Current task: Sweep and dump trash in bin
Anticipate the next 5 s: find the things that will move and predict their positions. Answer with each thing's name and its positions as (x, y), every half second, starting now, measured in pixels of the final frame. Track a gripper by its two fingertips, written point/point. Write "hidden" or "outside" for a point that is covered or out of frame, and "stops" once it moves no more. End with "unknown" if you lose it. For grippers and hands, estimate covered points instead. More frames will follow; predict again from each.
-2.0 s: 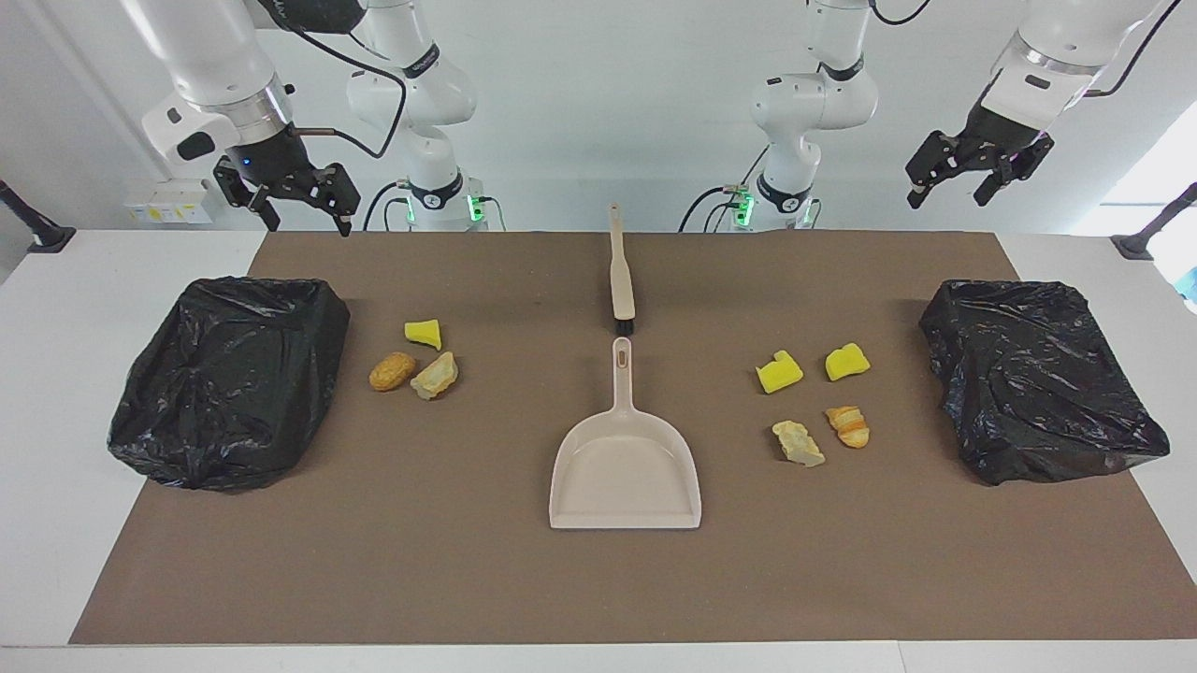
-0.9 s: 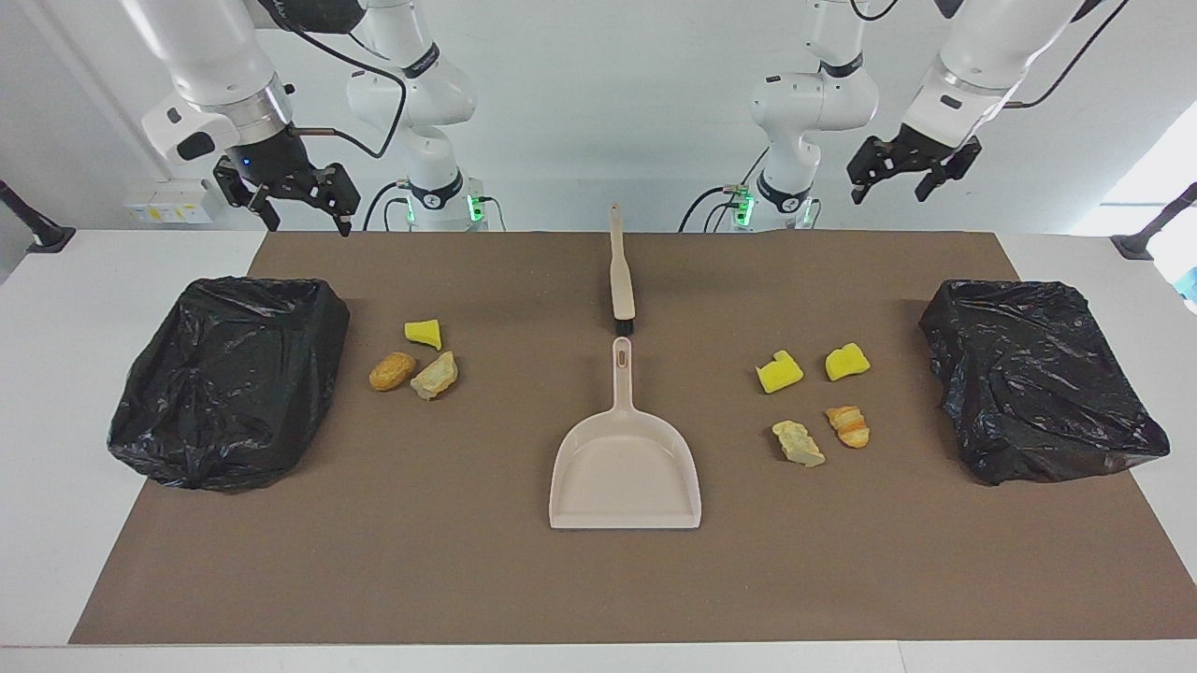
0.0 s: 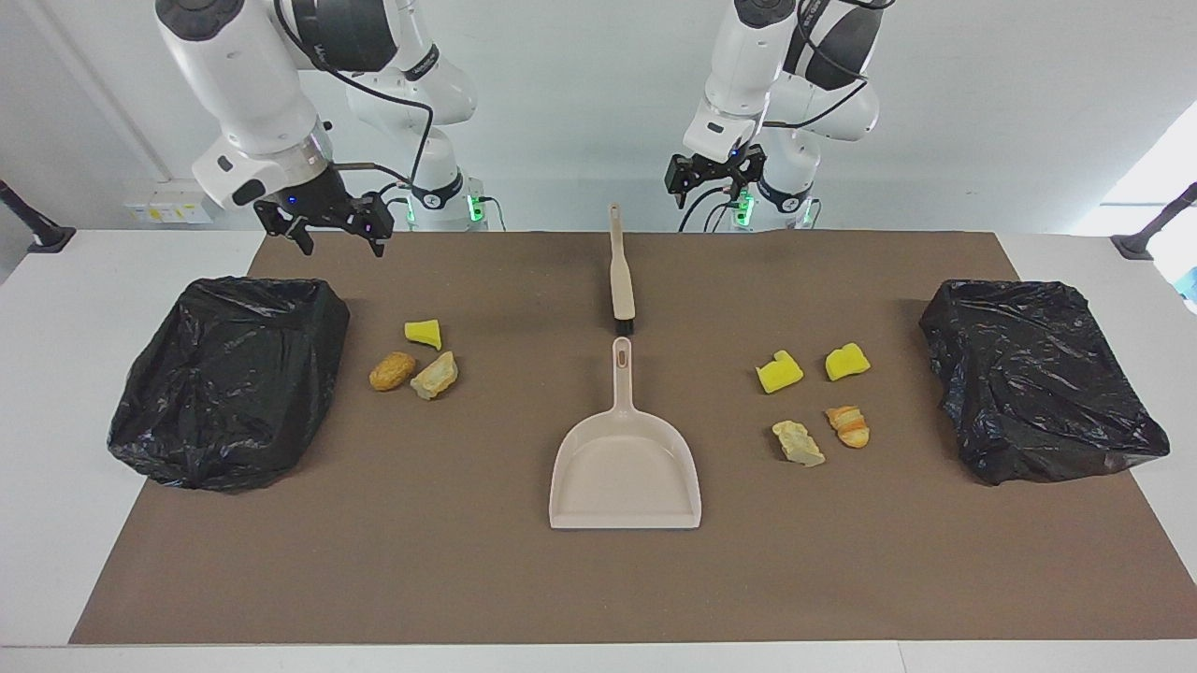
beige hand brush: (621, 277) (621, 277) (621, 277) (621, 277) (621, 277) (630, 283) (675, 286) (766, 303) (851, 331) (908, 354) (906, 360)
robot's left gripper: (683, 205)/(732, 198) (625, 219)/(671, 215) (600, 242)/(644, 239) (590, 235)/(631, 232) (597, 242)/(625, 239) (609, 247)/(621, 246) (646, 246)/(657, 242) (738, 255)/(750, 253) (842, 285)/(855, 282) (877, 311)/(891, 308) (886, 316)/(899, 313)
robot's right gripper: (311, 249)/(376, 251) (369, 311)/(432, 309) (428, 354)/(488, 351) (430, 356)/(489, 354) (430, 356)/(490, 354) (434, 355)/(493, 353) (488, 362)/(546, 358) (567, 364)/(623, 361) (603, 381)/(654, 377) (607, 386)/(635, 384) (606, 377)/(623, 374)

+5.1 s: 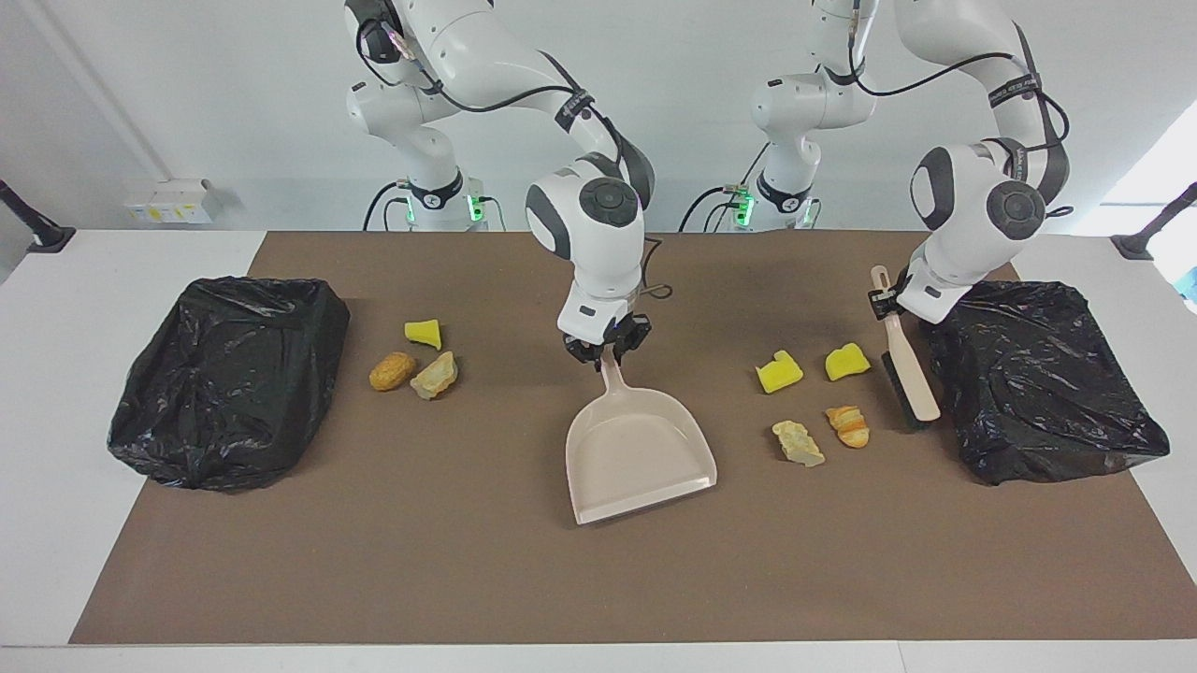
beige hand brush: (905, 361) (853, 355) (766, 341) (775, 351) (846, 377) (866, 415) (807, 413) (734, 383) (685, 352) (697, 331) (702, 317)
beige dustpan: (636, 441) (619, 412) (595, 400) (587, 392) (594, 388) (595, 387) (598, 384) stops
notched yellow sponge piece: (780, 372) (780, 372) (714, 388) (691, 396) (687, 399) (686, 400) (686, 400) (668, 403) (630, 409) (615, 411) (615, 411)
rounded yellow sponge piece: (847, 361) (816, 357) (734, 358) (708, 360) (714, 365) (714, 366) (714, 366) (693, 358) (662, 347) stops
pale yellow food scrap: (799, 443) (799, 443) (799, 443) (799, 443) (799, 443) (799, 443) (760, 443) (706, 439) (683, 437) stops
orange striped bread piece: (847, 426) (847, 426) (830, 432) (830, 432) (830, 432) (830, 432) (779, 424) (708, 398) (651, 383) (634, 380) (634, 380)
robot's left gripper: (882, 316)/(895, 314) (833, 313)/(846, 311) (733, 298)/(745, 296) (715, 297)/(727, 296) (809, 328)/(822, 325) (849, 369)/(863, 368) (796, 370)/(809, 370) (720, 334)/(733, 335) (670, 305)/(682, 305) (666, 270)/(678, 269) (707, 275)/(718, 272)
robot's right gripper: (599, 370)/(616, 365) (552, 358)/(564, 347) (516, 373)/(523, 357) (517, 383)/(519, 367) (520, 384)/(521, 369) (520, 384)/(521, 369) (524, 383)/(524, 367) stops

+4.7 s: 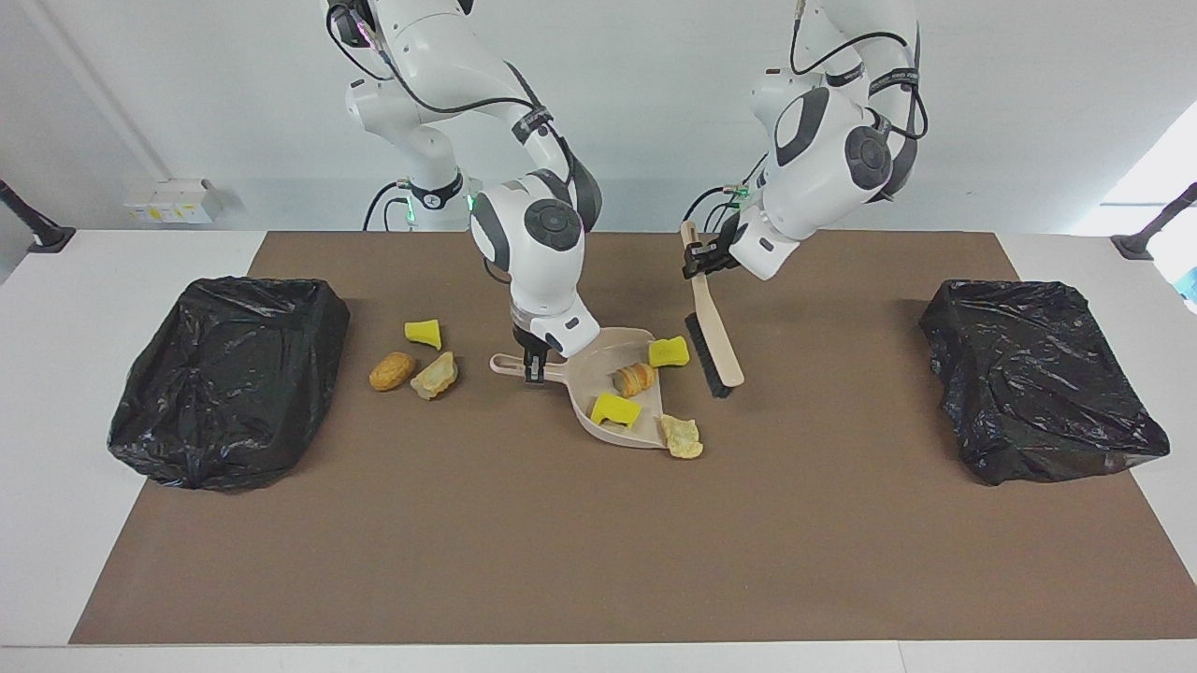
beige hand brush: (711, 325) (698, 312) (672, 306) (656, 316) (698, 354) (724, 392) (717, 392) (671, 356) (668, 330) (729, 379) (715, 423)
rounded yellow sponge piece: (668, 351) (668, 351) (646, 351) (624, 348) (647, 356) (658, 365) (658, 365) (641, 361) (626, 361) (618, 358) (608, 355)
robot's left gripper: (687, 275)/(699, 274) (695, 269)/(705, 266) (645, 260)/(656, 258) (618, 272)/(629, 271) (708, 304)/(722, 306) (722, 348)/(735, 350) (705, 343)/(718, 343) (655, 307)/(667, 307) (641, 281)/(654, 281) (733, 326)/(747, 328) (712, 373)/(725, 376)

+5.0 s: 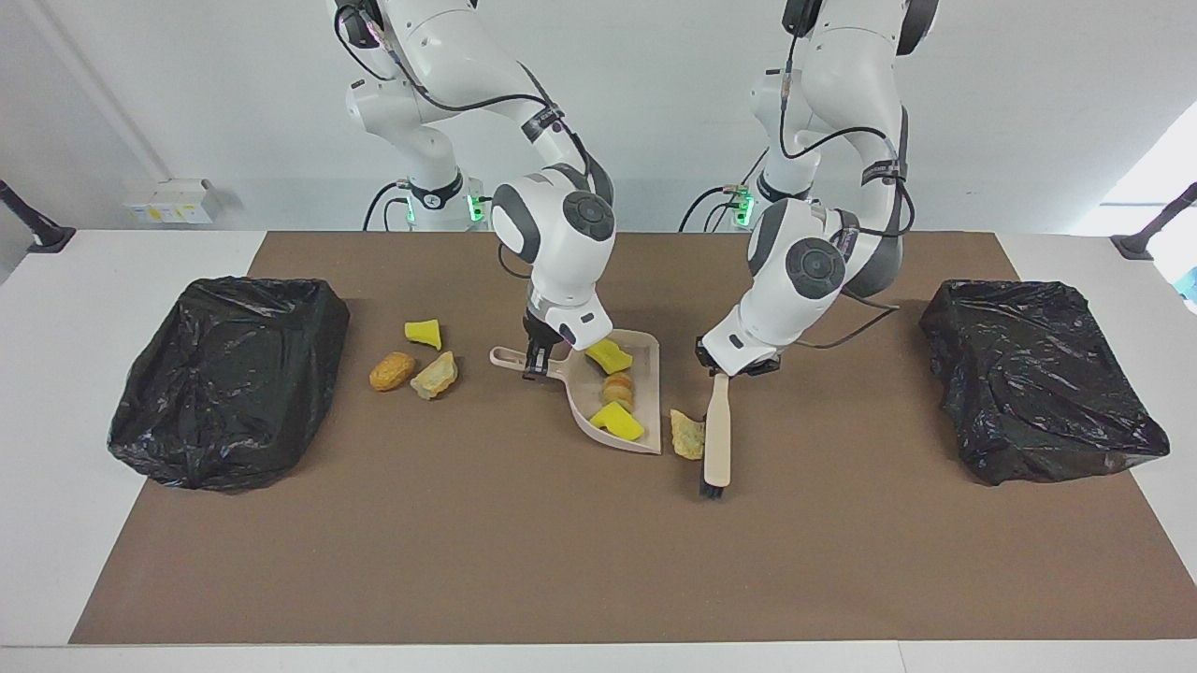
beige hand brush: (716, 424) (705, 402) (666, 361) (722, 324) (700, 285) (663, 285) (647, 292) stops
beige dustpan: (602, 385) (606, 389) (624, 391) (596, 388) (506, 373) (364, 367) (249, 349) (164, 333) (147, 324) (129, 312) (105, 288)
notched yellow sponge piece: (617, 421) (621, 424) (623, 415) (597, 417) (508, 406) (359, 401) (247, 382) (166, 366) (172, 366) (179, 363) (178, 350)
rounded yellow sponge piece: (608, 355) (613, 357) (632, 355) (605, 354) (520, 338) (388, 332) (280, 315) (204, 304) (224, 311) (247, 316) (247, 316)
pale yellow food scrap: (686, 436) (668, 419) (631, 382) (608, 383) (520, 371) (380, 362) (270, 345) (192, 334) (214, 347) (241, 359) (241, 359)
orange striped bread piece: (619, 391) (623, 393) (610, 389) (582, 389) (493, 376) (349, 368) (236, 346) (157, 329) (215, 338) (281, 346) (281, 346)
robot's left gripper: (713, 373)/(727, 376) (705, 348)/(718, 351) (668, 306)/(680, 309) (717, 274)/(731, 276) (692, 235)/(706, 235) (644, 241)/(657, 241) (629, 254)/(641, 253) (629, 258)/(641, 258) (629, 260)/(641, 259) (626, 262)/(645, 261) (636, 284)/(679, 278)
robot's right gripper: (528, 378)/(531, 364) (532, 381)/(535, 367) (548, 385)/(551, 371) (517, 391)/(520, 375) (423, 376)/(427, 359) (270, 369)/(278, 351) (122, 322)/(130, 305) (46, 306)/(57, 289) (39, 283)/(50, 267) (8, 259)/(19, 242) outside

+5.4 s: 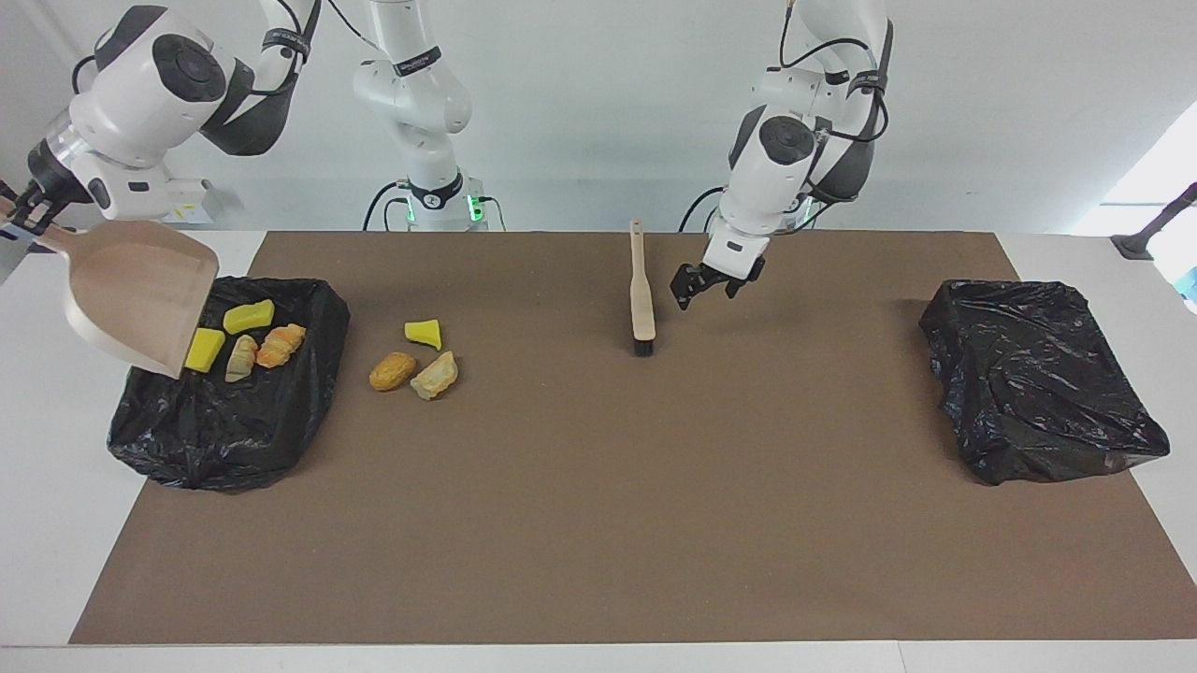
beige dustpan: (129, 290) (229, 310) (289, 334) (299, 340) (306, 351) (355, 362) (447, 379) (522, 406) (596, 434) (610, 458) (613, 462)
robot's left gripper: (686, 308)/(730, 297) (758, 316)/(806, 311) (812, 315)/(863, 317) (858, 290)/(914, 291) (898, 230)/(960, 231) (907, 207)/(971, 208) stops
robot's right gripper: (8, 233)/(20, 217) (119, 264)/(133, 250) (204, 272)/(223, 261) (219, 274)/(238, 264) (265, 272)/(286, 267) (344, 281)/(365, 278) (442, 296)/(461, 294) (533, 320)/(551, 319) (592, 357)/(609, 356) (600, 384)/(620, 383) (592, 369)/(644, 365)

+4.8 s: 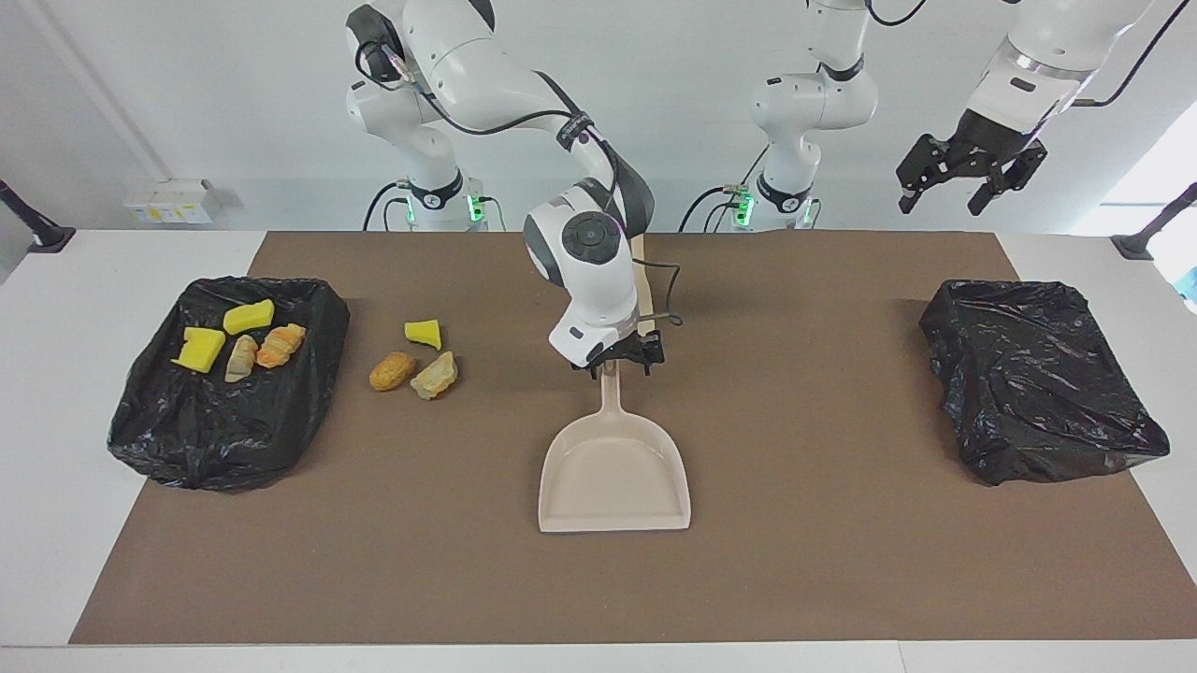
beige hand brush: (641, 295) (641, 295) (641, 295) (641, 295) (641, 295) (641, 295) (641, 295) (628, 290) (575, 283) (493, 299) (426, 324)
robot's left gripper: (908, 208)/(973, 209) (908, 208)/(973, 209) (908, 208)/(972, 209) (908, 208)/(972, 209) (907, 208)/(971, 209) (893, 228)/(960, 231) (879, 245)/(947, 249) (869, 259)/(937, 265) (788, 295)/(854, 306) (625, 331)/(683, 343) (579, 355)/(631, 366)
robot's right gripper: (598, 376)/(643, 373) (594, 337)/(647, 335) (609, 285)/(659, 286) (611, 260)/(656, 262) (616, 256)/(654, 258) (621, 255)/(653, 257) (628, 255)/(652, 255) (629, 251)/(641, 251) (582, 231)/(594, 233) (500, 245)/(513, 248) (439, 270)/(453, 273)

